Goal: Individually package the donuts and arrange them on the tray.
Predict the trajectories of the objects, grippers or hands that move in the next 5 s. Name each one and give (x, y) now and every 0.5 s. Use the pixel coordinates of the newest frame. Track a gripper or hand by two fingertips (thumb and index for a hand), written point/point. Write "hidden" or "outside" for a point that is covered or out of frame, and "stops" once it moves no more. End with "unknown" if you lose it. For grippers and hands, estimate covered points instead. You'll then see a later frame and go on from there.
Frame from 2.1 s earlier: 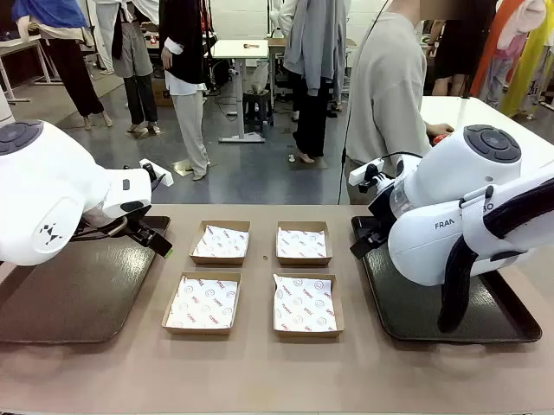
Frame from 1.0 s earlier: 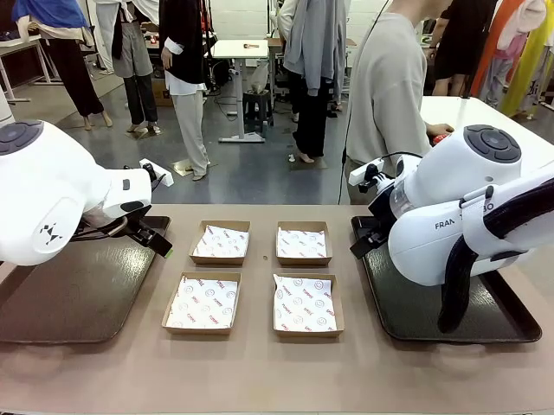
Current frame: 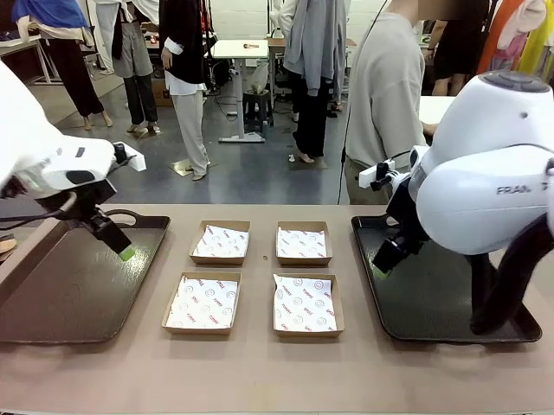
yellow sprinkled donut: hidden hidden (431, 139) (391, 142) (337, 139) (283, 136) (261, 141) (247, 148) (230, 156) (226, 162) (226, 159)
dark donut with purple and white sprinkles: hidden hidden (463, 145) (416, 153) (350, 151) (283, 149) (249, 154) (234, 164) (224, 173) (222, 181) (222, 178)
red glazed donut: hidden (444, 132) (437, 130) (415, 137) (367, 138) (320, 139) (300, 145) (291, 154) (278, 156) (274, 162) (274, 160)
chocolate donut with brown toppings: hidden hidden (465, 135) (441, 147) (383, 150) (325, 153) (294, 160) (284, 170) (279, 176) stops
small black serving tray: (459, 145) (458, 141) (449, 142) (418, 149) (361, 149) (304, 149) (275, 156) (263, 166) (252, 171) stops
hand on the left: outside outside (446, 151)/(443, 160) (386, 151)/(381, 158) (321, 145)/(316, 152) (255, 139)/(251, 146) (227, 143)/(221, 147) (210, 152)/(203, 158) (193, 163)/(186, 169) (189, 169)/(183, 176) (190, 168)/(183, 175)
hand on the right: outside (445, 124)/(455, 126) (452, 127)/(459, 129) (444, 140)/(451, 141) (396, 146)/(404, 148) (349, 151)/(357, 155) (329, 160)/(334, 166) (324, 169)/(329, 175) (315, 170)/(323, 175) stops
robot's left gripper: (125, 256)/(101, 234) (119, 259)/(96, 236) (134, 237)/(116, 235) (112, 192)/(112, 223) (58, 203)/(62, 239) (15, 208)/(20, 245) stops
robot's right gripper: (413, 253)/(383, 276) (420, 258)/(389, 281) (402, 258)/(378, 255) (436, 247)/(441, 214) (480, 272)/(486, 239) (511, 268)/(519, 234) stops

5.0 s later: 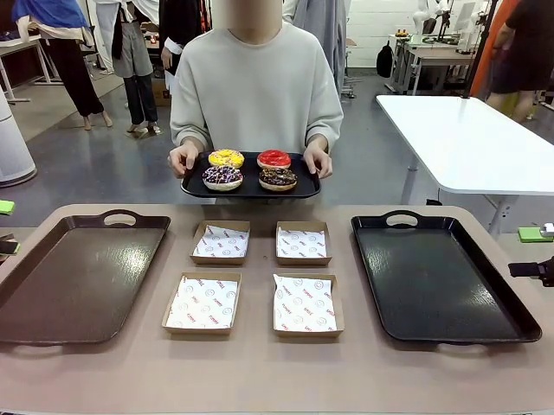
yellow sprinkled donut: (226, 159) (236, 156) (246, 154) (248, 152) (249, 151) (249, 150) (249, 149) (248, 148) stops
dark donut with purple and white sprinkles: (222, 178) (232, 174) (241, 169) (244, 168) (246, 167) (248, 166) (248, 163) (246, 163) stops
red glazed donut: (274, 160) (282, 157) (291, 154) (293, 152) (293, 151) (293, 150) (293, 149) (291, 148) stops
chocolate donut with brown toppings: (278, 179) (286, 175) (294, 171) (296, 169) (297, 168) (298, 166) (298, 164) (296, 163) (294, 163) stops
small black serving tray: (251, 175) (260, 171) (268, 168) (271, 166) (273, 164) (274, 163) (274, 162) (272, 161) stops
hand on the left: (190, 168)/(183, 175) (200, 165)/(194, 171) (210, 161)/(205, 167) (214, 160)/(208, 166) (215, 159)/(210, 165) (216, 158)/(211, 165) (216, 156)/(212, 163) (216, 156)/(211, 162) stops
hand on the right: (313, 173)/(320, 177) (321, 168)/(328, 173) (329, 163)/(335, 169) (330, 161)/(337, 167) (330, 161)/(337, 166) (330, 160)/(337, 165) (329, 158)/(336, 165) (328, 158)/(335, 162) (328, 156)/(333, 163) stops
robot's right gripper: (511, 270)/(519, 236) (511, 270)/(519, 236) (511, 270)/(519, 236) (511, 270)/(519, 236) (492, 193)/(478, 154) (402, 154)/(368, 125) (368, 183)/(330, 170) (363, 209)/(324, 199) (370, 241)/(331, 233) stops

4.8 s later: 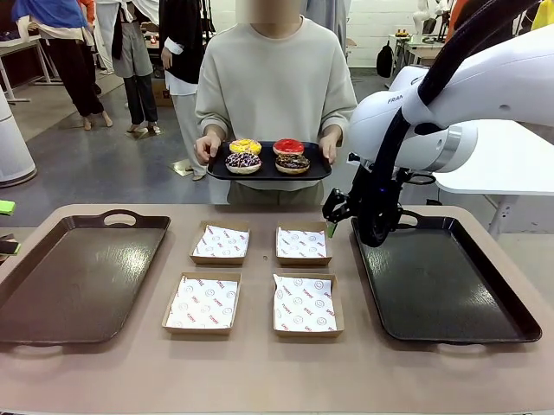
paper-lined cardboard box: (303, 243) (303, 243) (303, 243) (303, 243) (303, 243) (303, 243) (301, 245) (305, 223) (312, 193) (312, 183) (310, 182)
yellow sprinkled donut: (245, 148) (243, 148) (240, 149) (240, 149) (248, 147) (251, 145) (250, 147) (250, 146) (250, 148) (248, 153) (243, 136)
hand on the left: (213, 156)/(208, 163) (210, 156)/(205, 163) (207, 157)/(202, 163) (207, 157)/(203, 163) (215, 155)/(211, 161) (219, 153)/(215, 159) (218, 155)/(214, 161) (219, 155)/(214, 160) (251, 137)/(239, 145) (265, 150)/(255, 159) (258, 131)/(248, 144)
robot's right gripper: (369, 243)/(331, 235) (366, 234)/(327, 228) (345, 221)/(309, 219) (343, 228)/(309, 228) (330, 242)/(324, 242) (330, 241)/(327, 241) (327, 239)/(326, 239) (332, 216)/(331, 216) (343, 184)/(342, 184) (341, 174)/(341, 174) (340, 174)/(339, 174)

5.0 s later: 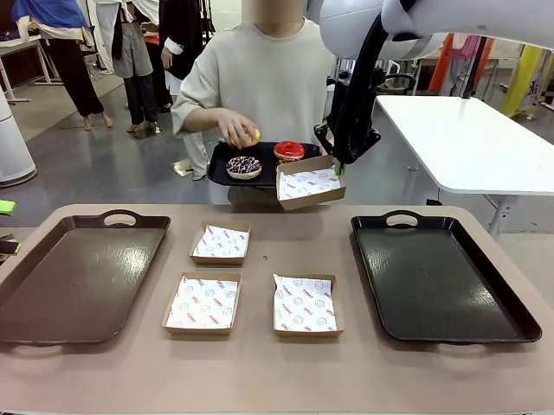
paper-lined cardboard box: (310, 182) (311, 183) (311, 183) (311, 185) (311, 186) (327, 188) (388, 209) (414, 230) (423, 239) stops
yellow sprinkled donut: (243, 136) (261, 126) (302, 175) (305, 183) (305, 184) (321, 187) (378, 208) (403, 229) (413, 238) stops
dark donut with purple and white sprinkles: (244, 168) (242, 168) (240, 165) (240, 166) (236, 171) (232, 175) (235, 172) (245, 165) (250, 161) (253, 162) (255, 162)
red glazed donut: (289, 150) (287, 151) hidden hidden (282, 156) (279, 159) (281, 157) (290, 152) (296, 149) stops
chocolate donut with brown toppings: (293, 168) (291, 168) hidden (289, 166) (286, 172) (281, 174) (285, 172) (295, 166) (300, 163) stops
small black serving tray: (269, 165) (268, 165) (266, 163) (266, 164) (261, 170) (258, 173) (261, 170) (271, 165) (276, 161) stops
hand on the left: (258, 131)/(248, 144) (280, 119)/(270, 131) (321, 165)/(310, 184) (316, 157)/(306, 167) (208, 164)/(196, 177) (203, 168)/(194, 173) (204, 166)/(197, 171) (215, 159)/(208, 163) (221, 155)/(214, 159) (224, 155)/(217, 158) (226, 155)/(218, 159)
hand on the right: (324, 156)/(331, 163) (322, 156)/(329, 163) (319, 155)/(326, 161) (319, 156)/(326, 162) (317, 161)/(325, 167) (315, 167)/(322, 171) (318, 167)/(325, 171) (328, 162)/(334, 168) (334, 159)/(339, 165) stops
robot's left gripper: (13, 212)/(18, 249) (13, 212)/(18, 249) (13, 212)/(18, 249) (13, 212)/(18, 249) (13, 212)/(18, 249) (22, 208)/(21, 244) (86, 175)/(62, 202) (153, 193)/(118, 202) (182, 209)/(149, 209) (202, 220)/(171, 215) (211, 232)/(179, 227)
robot's right gripper: (340, 174)/(339, 174) (340, 174)/(339, 174) (340, 174)/(339, 174) (340, 174)/(339, 174) (340, 174)/(339, 174) (349, 176)/(349, 176) (421, 200)/(420, 200) (443, 227)/(442, 227) (452, 236)/(451, 236) stops

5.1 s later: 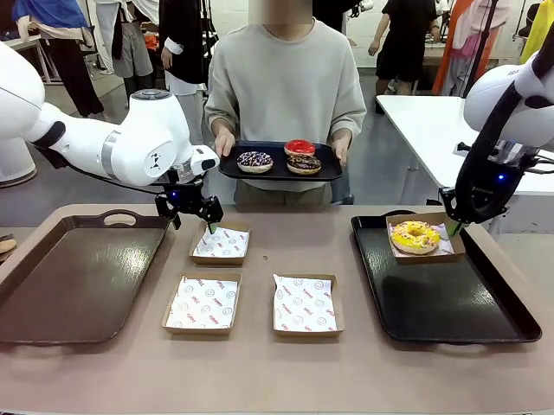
paper-lined cardboard box: (424, 238) (424, 238) (425, 236) (431, 230) (430, 227) (425, 229) (420, 232) (415, 236) stops
paper-lined cardboard box: (221, 242) (221, 242) (221, 242) (221, 242) (221, 242) (221, 242) (221, 242) (221, 242) (221, 242) (221, 242) (222, 228)
yellow sprinkled donut: (415, 237) (415, 237) (416, 236) (422, 230) (422, 227) (417, 229) (412, 232) (407, 235) stops
robot's left gripper: (212, 231)/(179, 227) (211, 232)/(179, 227) (211, 232)/(179, 227) (211, 233)/(179, 229) (214, 234)/(182, 230) (215, 234)/(182, 230) (214, 238)/(181, 234) (212, 239)/(180, 235) (205, 241)/(191, 240) (201, 242)/(196, 241) (198, 240)/(198, 240)
robot's right gripper: (452, 234)/(451, 234) (452, 234)/(451, 234) (452, 234)/(451, 234) (455, 225)/(454, 225) (452, 221)/(451, 221) (451, 220)/(451, 220) (441, 231)/(440, 231) (437, 232)/(436, 232) (449, 232)/(426, 227) (453, 231)/(423, 223) (459, 226)/(425, 220)

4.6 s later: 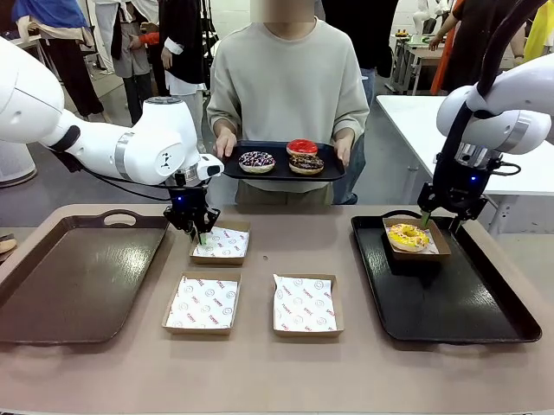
paper-lined cardboard box: (221, 242) (222, 225) (224, 207) (226, 190) (226, 175) stops
dark donut with purple and white sprinkles: (257, 162) (256, 161) (255, 161) (254, 161) (254, 163) (252, 157) (247, 143) (232, 174) stops
red glazed donut: (302, 148) (301, 147) (300, 147) (299, 146) (299, 148) (298, 147) (297, 148) (297, 148) (295, 148) (291, 151) (284, 154)
chocolate donut with brown toppings: (306, 164) (306, 164) (305, 164) (304, 163) (302, 164) (302, 164) (300, 163) (302, 162) (299, 162) (295, 164) (287, 167)
small black serving tray: (282, 162) (281, 161) (280, 161) (280, 160) (279, 161) (277, 161) (276, 160) (278, 161) (276, 161) (272, 163) (263, 165)
hand on the left: (228, 156)/(220, 159) (227, 154)/(218, 156) (226, 152)/(217, 154) (226, 150)/(216, 151) (251, 131)/(241, 141) (268, 154)/(260, 158) (267, 137)/(258, 142) (253, 175)/(241, 181) (245, 165)/(237, 170) (209, 150)/(202, 156) (204, 157)/(198, 163)
hand on the right: (340, 158)/(346, 166) (339, 159)/(345, 166) (338, 159)/(344, 167) (337, 160)/(343, 167) (336, 159)/(342, 167) (335, 159)/(341, 166) (333, 157)/(339, 164) (334, 156)/(340, 163) (332, 156)/(339, 163) (329, 160)/(335, 166) (320, 163)/(327, 169)
robot's left gripper: (202, 242)/(194, 241) (198, 240)/(198, 240) (200, 221)/(199, 221) (201, 184)/(200, 184) (200, 168)/(200, 168) stops
robot's right gripper: (451, 231)/(423, 225) (461, 226)/(427, 219) (474, 228)/(441, 216) (527, 231)/(514, 203) outside outside stops

